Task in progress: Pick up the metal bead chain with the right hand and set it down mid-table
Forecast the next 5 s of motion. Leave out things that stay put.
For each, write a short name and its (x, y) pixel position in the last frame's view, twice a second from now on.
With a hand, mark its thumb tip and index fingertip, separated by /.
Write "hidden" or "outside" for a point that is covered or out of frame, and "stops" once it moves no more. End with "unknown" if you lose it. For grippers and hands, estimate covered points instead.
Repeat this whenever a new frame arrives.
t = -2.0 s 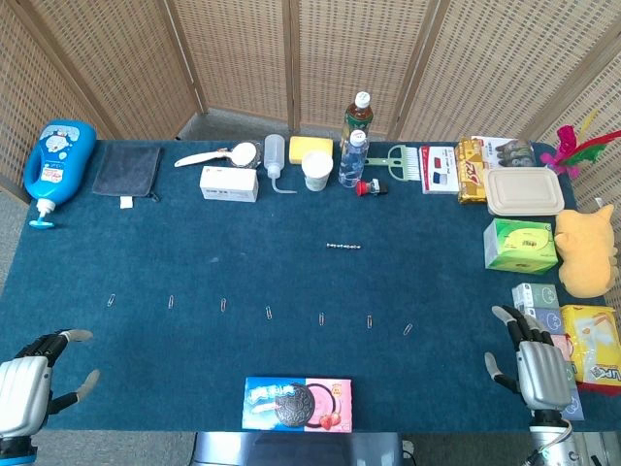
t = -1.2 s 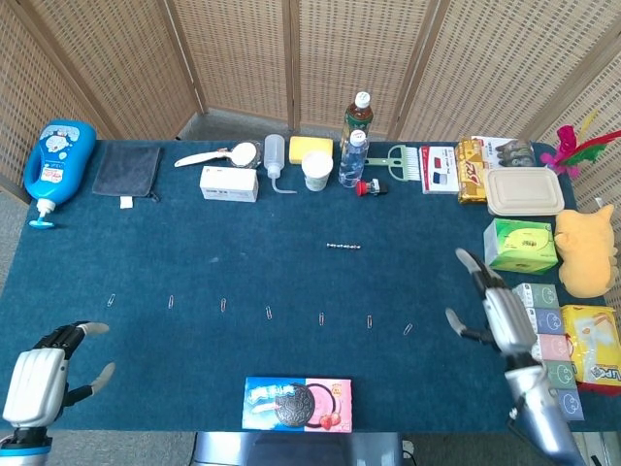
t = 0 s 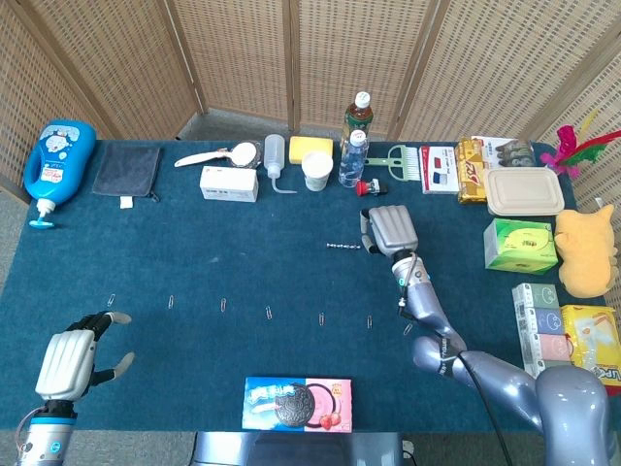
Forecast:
metal bead chain: (343, 247) (343, 247) (343, 247) (343, 247) (343, 246) (342, 246) (341, 246) (337, 245) (337, 245) (357, 258) (376, 288)
left robot hand: (133, 354)/(130, 319) (132, 353)/(129, 319) (131, 353)/(129, 319) (130, 352)/(128, 319) (129, 353)/(126, 320) (127, 353)/(124, 320) (124, 354)/(121, 320) (119, 355)/(115, 320) (119, 349)/(115, 313) (117, 333)/(114, 294) (119, 324)/(114, 282)
right robot hand: (365, 237)/(364, 230) (355, 247)/(353, 237) (353, 250)/(351, 242) (355, 250)/(352, 243) (354, 249)/(352, 243) (352, 249)/(349, 243) (350, 248)/(348, 243) (348, 248)/(346, 242) (350, 247)/(348, 241) (372, 259)/(369, 253) (389, 287)/(385, 282)

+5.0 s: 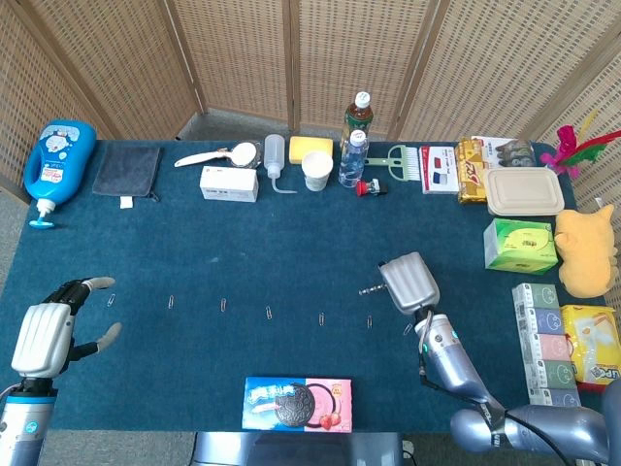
metal bead chain: (376, 288) (400, 309) (420, 315) (423, 322) (420, 317) (394, 316) (377, 318) (381, 318) (366, 314) (343, 315) (334, 315)
metal paper clip: (408, 329) (408, 329) (408, 329) (407, 329) (402, 325) (376, 324) (360, 327) (364, 327) (349, 323) (325, 324) (317, 325)
metal paper clip: (369, 321) (369, 321) (369, 321) (369, 321) (369, 321) (369, 321) (369, 321) (372, 320) (356, 316) (333, 317) (324, 318)
left robot hand: (119, 324)/(114, 282) (115, 324)/(110, 282) (115, 328)/(109, 283) (116, 329)/(110, 284) (116, 331)/(110, 285) (111, 334)/(105, 288) (105, 336)/(98, 290) (105, 336)/(98, 290) (105, 336)/(97, 290) (97, 339)/(89, 293) (90, 341)/(81, 296)
right robot hand: (389, 287)/(385, 282) (410, 308)/(408, 303) (430, 315)/(427, 310) (433, 322)/(430, 317) (430, 317)/(427, 313) (404, 316)/(401, 311) (387, 318)/(384, 313) (389, 318)/(386, 313) (376, 314)/(373, 309) (352, 315)/(349, 310) (343, 315)/(340, 310)

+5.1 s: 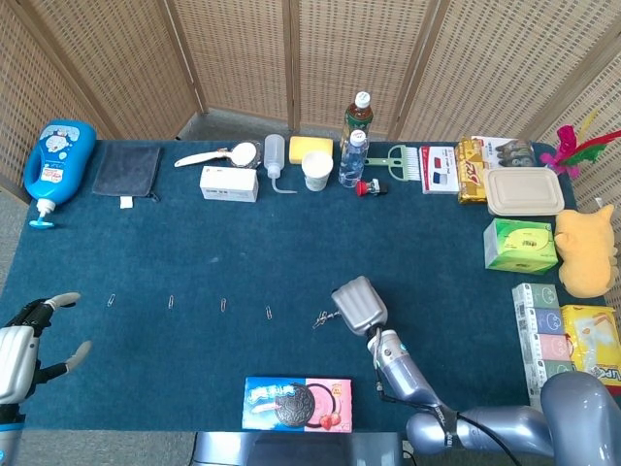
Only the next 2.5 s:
metal bead chain: (334, 315) (351, 274) (370, 249) (363, 244) stops
metal paper clip: (317, 324) (332, 281) (349, 252) (347, 245) (350, 239) (350, 239)
metal paper clip: (324, 317) (341, 275) (358, 249) (353, 243) stops
metal paper clip: (320, 317) (336, 278) (353, 250) (348, 243) (346, 235) (346, 235)
left robot hand: (89, 342)/(80, 296) (105, 343)/(97, 296) (105, 347)/(98, 300) (99, 349)/(91, 303) (99, 355)/(93, 312) (104, 364)/(101, 323)
right robot hand: (343, 315)/(340, 310) (368, 275)/(365, 270) (384, 251)/(381, 247) (377, 248)/(378, 227) (398, 262)/(405, 215) (430, 282)/(438, 234)

